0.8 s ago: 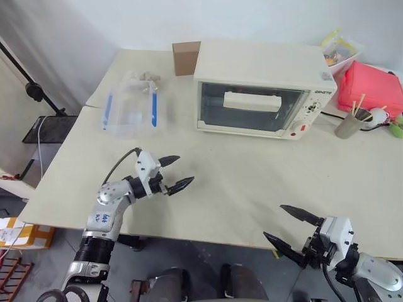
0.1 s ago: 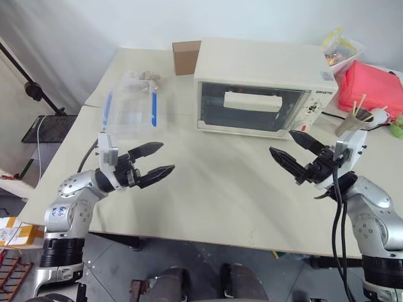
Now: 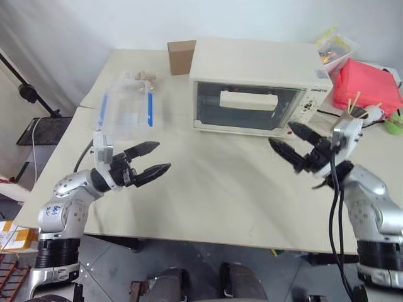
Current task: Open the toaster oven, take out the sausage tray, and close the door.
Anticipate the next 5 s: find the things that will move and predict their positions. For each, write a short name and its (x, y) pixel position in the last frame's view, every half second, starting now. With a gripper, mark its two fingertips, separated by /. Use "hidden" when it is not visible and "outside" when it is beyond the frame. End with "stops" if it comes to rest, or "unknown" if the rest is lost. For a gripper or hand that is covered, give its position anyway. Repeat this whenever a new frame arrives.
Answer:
glass oven door with white handle: (244, 108) (247, 108) (244, 131) (243, 139) (240, 150) (238, 152) (236, 152) (235, 152) (236, 152) stops
metal baking tray: hidden hidden (246, 88) (246, 88) (245, 88) (243, 88) (241, 87) (240, 86) (242, 97) (244, 110) (247, 125)
slim red sausage: hidden hidden (236, 82) (236, 82) (235, 82) (234, 82) (232, 81) (230, 81) (232, 91) (234, 104) (237, 119)
left gripper: (160, 143)/(171, 164) (161, 140)/(173, 160) (166, 111)/(175, 119) (197, 116)/(200, 119) (207, 151)/(207, 152) (201, 152)/(205, 159) (193, 144)/(203, 157) (185, 137)/(200, 155) (194, 120)/(207, 136) (197, 106)/(209, 120) (196, 100)/(207, 111)
right gripper: (288, 123)/(268, 138) (272, 106)/(254, 121) (271, 141)/(252, 165) (270, 155)/(253, 182) (317, 173)/(294, 195) (308, 154)/(288, 170) (280, 125)/(267, 135) (253, 96)/(247, 101) (254, 110)/(252, 115) (256, 127)/(256, 131) (260, 144)/(261, 149)

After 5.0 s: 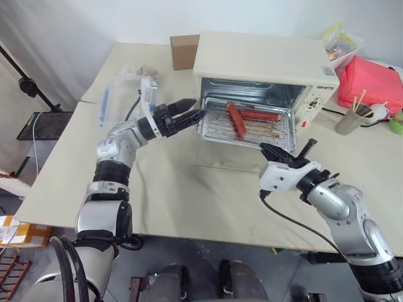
glass oven door with white handle: (239, 151) (240, 151) (240, 151) (240, 151) (238, 152) (236, 149) (243, 124) (251, 109) (257, 110) (256, 110) (244, 108)
metal baking tray: (247, 125) (240, 130) (232, 135) (218, 139) (178, 152) (144, 152) (136, 154) (179, 162) (221, 173) (233, 181) (224, 184)
slim red sausage: (237, 119) (228, 128) (219, 136) (205, 145) (167, 158) (139, 159) (132, 160) (170, 168) (211, 177) (227, 183) (221, 185)
thick red sausage: (260, 115) (252, 121) (243, 126) (232, 142) (203, 156) (172, 146) (164, 144) (205, 165) (245, 188) (255, 199) (247, 198)
left gripper: (196, 100)/(207, 111) (199, 117)/(206, 124) (201, 134)/(206, 136) (194, 148)/(196, 147) (156, 164)/(158, 161) (132, 169)/(132, 165) (126, 171)/(126, 166) (160, 174)/(162, 171) (197, 178)/(201, 176) (207, 181)/(211, 180) (184, 185)/(189, 182)
right gripper: (260, 144)/(261, 149) (254, 149)/(255, 154) (247, 154)/(249, 159) (254, 157)/(250, 166) (294, 169)/(292, 172) (281, 168)/(280, 170) (290, 143)/(288, 145) (308, 159)/(298, 177) (323, 189)/(306, 216) (332, 197)/(313, 223) (327, 196)/(309, 224)

